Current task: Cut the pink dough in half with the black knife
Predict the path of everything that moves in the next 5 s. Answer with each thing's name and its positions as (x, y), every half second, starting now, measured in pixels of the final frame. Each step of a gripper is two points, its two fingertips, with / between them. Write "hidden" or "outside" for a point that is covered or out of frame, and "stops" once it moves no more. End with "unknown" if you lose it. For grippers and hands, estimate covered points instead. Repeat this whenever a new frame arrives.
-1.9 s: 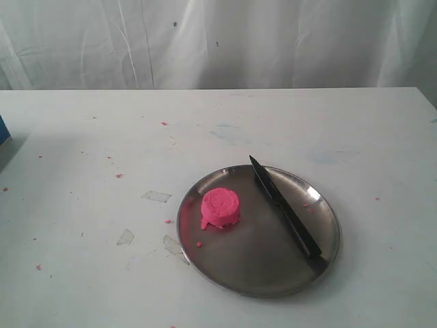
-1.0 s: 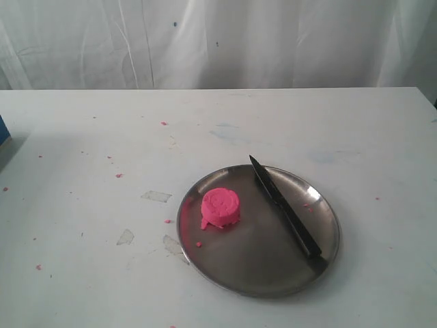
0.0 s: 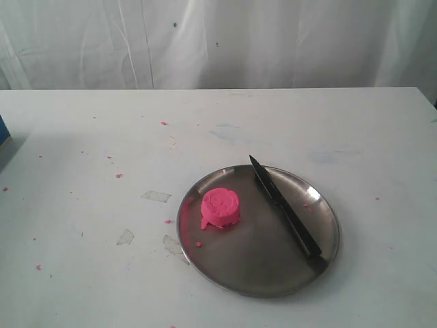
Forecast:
black knife: (286, 207) (286, 207) (286, 207) (286, 207) (286, 207) (286, 207) (286, 207) (286, 207) (287, 207) (289, 204) (304, 217)
robot's right gripper: outside outside outside outside (416, 184)/(416, 184) (338, 247)/(338, 247) (310, 211)/(310, 211) (283, 233)/(300, 223) (290, 227)/(308, 218) (289, 235)/(304, 228) (332, 240)/(347, 232)

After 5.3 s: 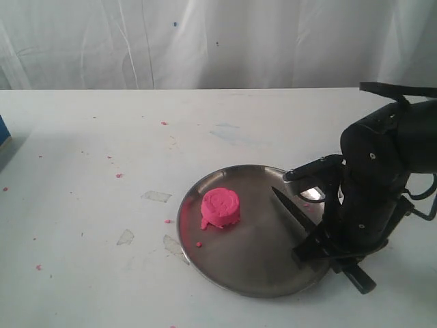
black knife: (320, 238) (318, 242) (316, 245) (314, 247) (313, 247) (313, 247) (313, 247) (314, 247) (315, 247) (317, 243) (320, 239)
robot's right gripper: (333, 269)/(348, 261) (326, 272)/(341, 264) (327, 276)/(342, 267) (326, 281)/(348, 267) (326, 251)/(350, 237) (329, 224)/(350, 228) (350, 264)/(371, 269) (328, 262)/(350, 270) (324, 279)/(345, 293) (324, 284)/(340, 296) (326, 286)/(335, 293)

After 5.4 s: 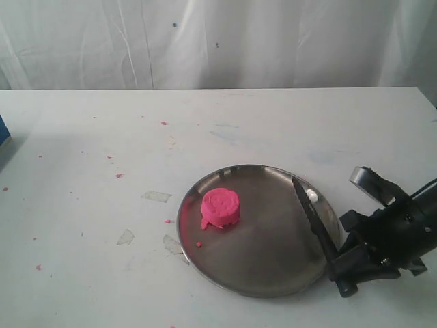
black knife: (322, 236) (287, 168) (304, 130) (308, 126) (312, 122) (307, 135) (297, 157) (287, 180) (274, 193) (261, 206) (249, 219)
robot's left gripper: outside outside outside outside outside outside (111, 131)/(113, 133) (186, 101)/(187, 103) (196, 147)/(197, 148) (206, 129)/(207, 129) (209, 151)/(211, 152)
robot's right gripper: (323, 277)/(332, 282) (297, 225)/(307, 223) (311, 196)/(323, 192) (311, 197)/(322, 194) (313, 190)/(324, 188) (316, 183)/(328, 181) (321, 194)/(333, 191) (318, 233)/(329, 225) (296, 246)/(305, 236) (286, 260)/(295, 250) (280, 259)/(288, 249)

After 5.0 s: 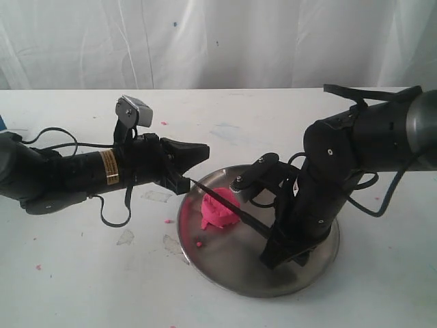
robot's left gripper: (209, 151)/(211, 152) (206, 149)/(208, 150) (211, 163)/(213, 164) (212, 172)/(213, 173) (213, 175)/(214, 176) (211, 177)/(212, 178) (211, 178)/(212, 179) (211, 178)/(212, 179) (210, 179)/(211, 180) stops

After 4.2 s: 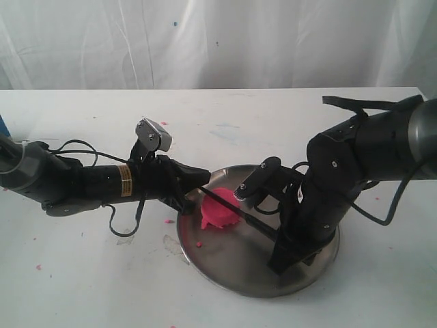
robot's left gripper: (210, 179)/(211, 180) (210, 178)/(211, 179) (206, 182)/(207, 183) (205, 184)/(206, 185) (203, 185)/(204, 186) (203, 185)/(204, 186) (206, 167)/(208, 167) (213, 188)/(214, 190) (207, 188)/(208, 189) (206, 184)/(207, 185) (38, 98)/(40, 98)
robot's right gripper: (286, 259)/(294, 249) (286, 266)/(293, 256) stops

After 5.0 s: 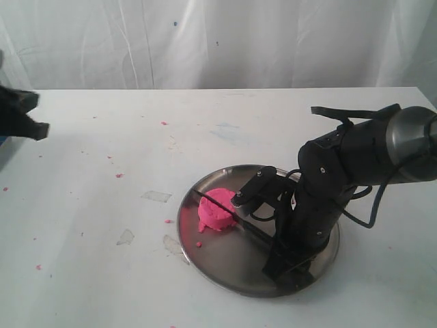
black knife: (248, 225) (248, 225) (248, 225) (248, 225) (248, 225) (248, 225) (248, 225) (248, 225) (249, 224) (254, 221) (262, 217)
pink dough: (218, 209) (218, 209) (218, 209) (218, 209) (218, 209) (218, 209) (218, 209) (218, 209) (220, 208) (223, 206) (227, 204)
robot's left gripper: (38, 98)/(40, 98) outside outside outside outside outside outside stops
robot's right gripper: (284, 267)/(291, 257) (284, 268)/(292, 258) (284, 268)/(292, 258) (284, 268)/(292, 258) (284, 268)/(292, 258) (284, 268)/(292, 258) (284, 268)/(292, 258) (285, 270)/(293, 260) (285, 269)/(293, 260) (294, 261)/(302, 253) (297, 260)/(306, 251)

